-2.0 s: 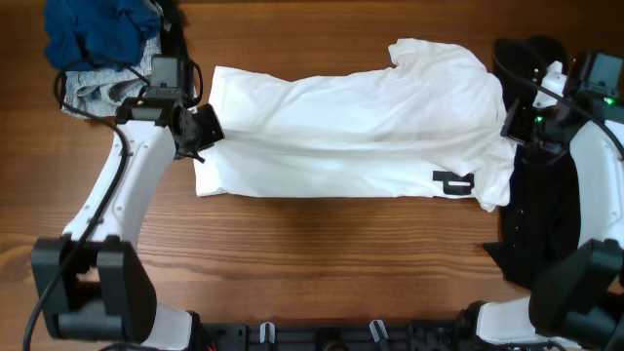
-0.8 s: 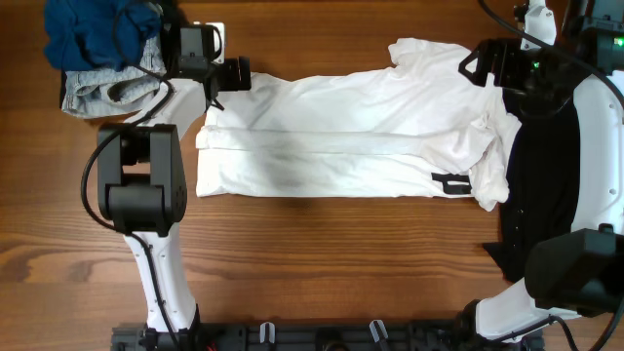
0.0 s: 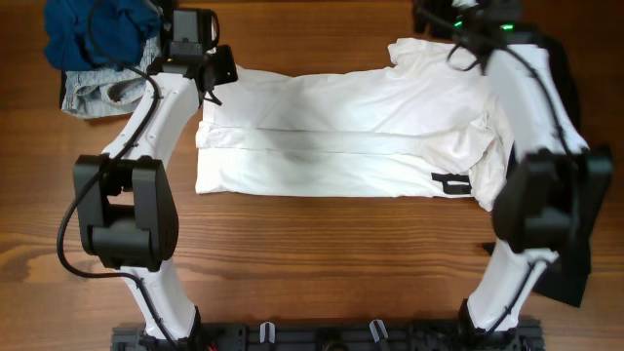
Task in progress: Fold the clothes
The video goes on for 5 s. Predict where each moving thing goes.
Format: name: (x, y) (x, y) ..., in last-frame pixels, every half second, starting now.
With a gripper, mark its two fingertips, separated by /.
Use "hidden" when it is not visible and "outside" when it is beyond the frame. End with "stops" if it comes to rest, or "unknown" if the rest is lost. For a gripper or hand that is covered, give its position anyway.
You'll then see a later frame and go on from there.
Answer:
white t-shirt with black print: (369, 131) (369, 131) (369, 132) (364, 150) (363, 157) (363, 158) (371, 154) stops
robot's left gripper: (215, 64)/(215, 64) (232, 85)/(232, 85) (231, 85)/(231, 85) (201, 106)/(201, 106) (214, 130)/(221, 128) (209, 130)/(227, 125) (209, 130)/(227, 125) (202, 138)/(227, 132) (199, 147)/(238, 149) (200, 145)/(232, 148) (187, 155)/(228, 156)
robot's right gripper: (414, 10)/(455, 20) (405, 36)/(435, 49) (425, 53)/(425, 53) (454, 102)/(454, 102) (435, 128)/(470, 137) (437, 131)/(450, 134) (474, 87)/(474, 87) (494, 127)/(521, 138) (484, 121)/(513, 134) (480, 117)/(509, 130) (479, 115)/(508, 129)

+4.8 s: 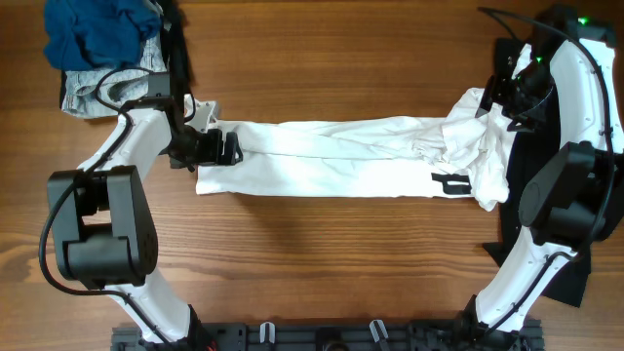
robot's left gripper: (200, 158)/(238, 158) (191, 145)/(231, 146) (220, 151)/(221, 151) (209, 131)/(210, 131) (283, 131)/(324, 138) (282, 145)/(325, 149) (283, 147)/(325, 152) (284, 144)/(326, 149) (279, 156)/(319, 164) (318, 162)/(318, 162) (317, 154)/(354, 165)
robot's right gripper: (479, 116)/(508, 129) (479, 115)/(507, 129) (476, 108)/(504, 122) (449, 99)/(477, 110) (449, 100)/(477, 112) (438, 85)/(465, 97) (438, 86)/(464, 99) (436, 88)/(463, 100) (439, 92)/(467, 104) (442, 111)/(474, 124) (430, 154)/(460, 165)

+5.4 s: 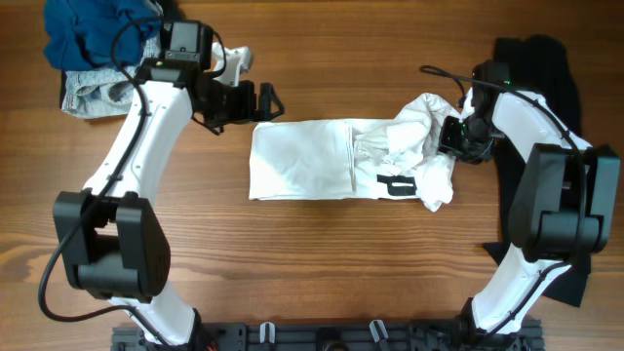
white t-shirt with black print: (363, 156) (400, 153) (385, 155) (370, 156) (365, 157) (363, 156) (361, 155) (362, 152) (363, 148) (360, 150) (356, 154)
robot's left gripper: (243, 113)/(282, 110) (125, 134)/(171, 120) (112, 138)/(158, 121) (137, 129)/(181, 115) (154, 119)/(198, 108) (154, 119)/(198, 108) (154, 118)/(198, 107) (266, 112)/(305, 118) (305, 140)/(344, 145) (306, 134)/(322, 136) (324, 155)/(324, 155)
robot's right gripper: (440, 153)/(454, 159) (489, 119)/(489, 119) (379, 123)/(380, 123) (335, 150)/(367, 146) (387, 134)/(408, 138) (348, 109)/(348, 109) (285, 106)/(285, 106) (437, 55)/(477, 75) (453, 55)/(492, 78) stops

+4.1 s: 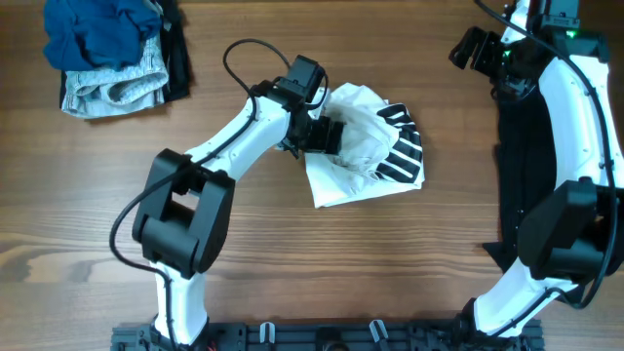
white t-shirt with black print: (363, 147) (359, 151) (355, 155) (351, 159) (351, 156) (242, 31) (97, 2) (97, 18) (99, 29) (102, 30) (102, 33)
robot's left gripper: (301, 141)/(338, 145) (312, 133)/(326, 135) (316, 162)/(316, 162) (288, 170)/(332, 165) (310, 163)/(318, 161) (233, 29)/(234, 28) outside (96, 70)/(112, 34) (45, 33)/(99, 18) (67, 15)/(113, 10) outside
robot's right gripper: (453, 56)/(492, 79) (452, 58)/(491, 80) (451, 59)/(491, 80) (452, 53)/(492, 74) (453, 52)/(492, 73) (452, 55)/(491, 77) (450, 62)/(489, 84) (449, 59)/(487, 82) (449, 58)/(486, 81) (431, 68)/(470, 90) (450, 21)/(498, 32)

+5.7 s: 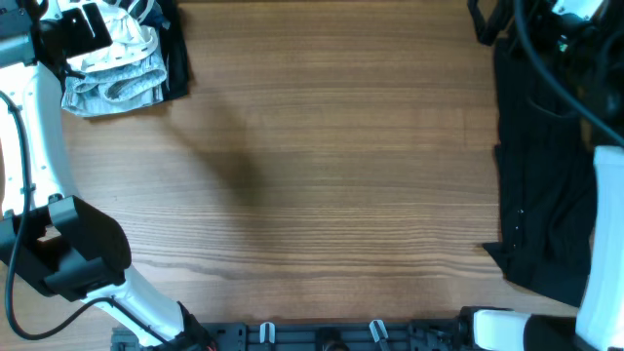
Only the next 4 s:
robot's left gripper: (40, 36)/(96, 23) (41, 37)/(96, 24) (41, 38)/(96, 24) (40, 38)/(96, 25) (26, 42)/(104, 34) (136, 172)/(193, 172) (144, 189)/(198, 187) stops
robot's right gripper: outside/(524, 16) (424, 180)/(477, 166) (421, 187)/(472, 173) stops

